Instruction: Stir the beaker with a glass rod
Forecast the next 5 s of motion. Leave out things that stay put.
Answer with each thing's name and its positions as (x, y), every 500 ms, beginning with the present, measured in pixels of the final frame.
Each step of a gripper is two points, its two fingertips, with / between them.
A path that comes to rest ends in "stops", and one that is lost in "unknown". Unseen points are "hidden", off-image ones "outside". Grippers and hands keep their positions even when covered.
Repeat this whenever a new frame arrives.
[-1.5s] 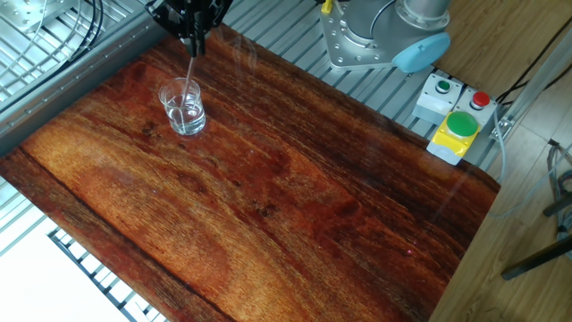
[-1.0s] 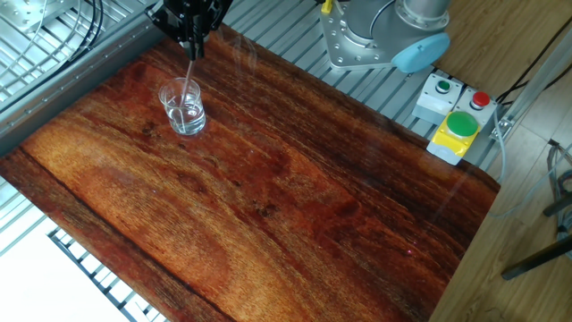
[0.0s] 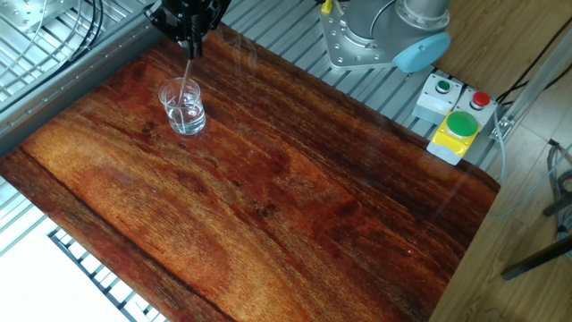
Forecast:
glass stirring rod: (185, 81) (187, 85) (187, 87) (186, 88) (186, 88) (187, 88) (189, 92) (194, 106) stops
gripper: (193, 51)/(190, 52) (195, 55)/(191, 56) (195, 58)/(192, 60) (196, 59)/(192, 61) (196, 59)/(192, 60) (199, 59)/(191, 62) (201, 59)/(190, 63) (204, 59)/(190, 63) (201, 57)/(192, 60) (229, 50)/(228, 50) (246, 53)/(245, 53)

